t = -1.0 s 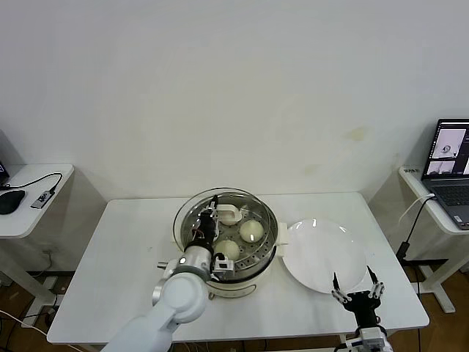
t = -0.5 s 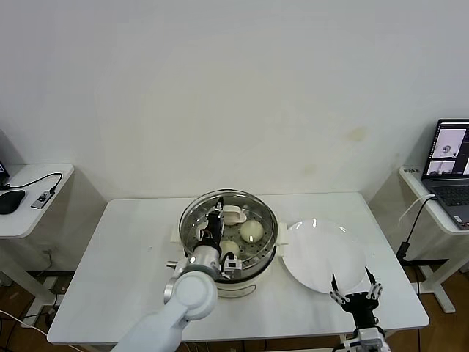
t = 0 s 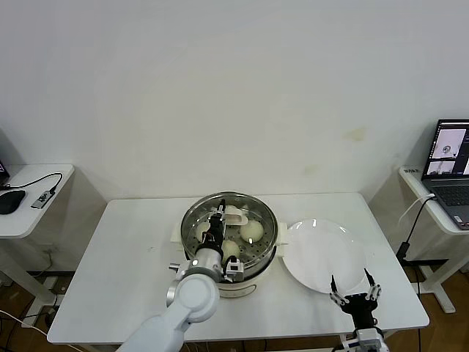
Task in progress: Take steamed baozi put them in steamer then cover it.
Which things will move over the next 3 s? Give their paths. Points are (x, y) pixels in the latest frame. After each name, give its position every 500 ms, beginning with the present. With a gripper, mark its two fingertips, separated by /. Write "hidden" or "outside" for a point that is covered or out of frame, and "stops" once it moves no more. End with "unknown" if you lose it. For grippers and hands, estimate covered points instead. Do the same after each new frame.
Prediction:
left gripper: (224, 199)/(224, 208) (225, 201)/(224, 210) (226, 200)/(225, 212) (219, 197)/(219, 217) (188, 223)/(198, 238) (151, 256)/(174, 263) (122, 282)/(155, 283)
right gripper: (332, 275)/(364, 268) (330, 276)/(362, 268) (329, 276)/(360, 268) (328, 277)/(359, 270) (323, 281)/(355, 273) (318, 286)/(349, 278) (314, 290)/(345, 282)

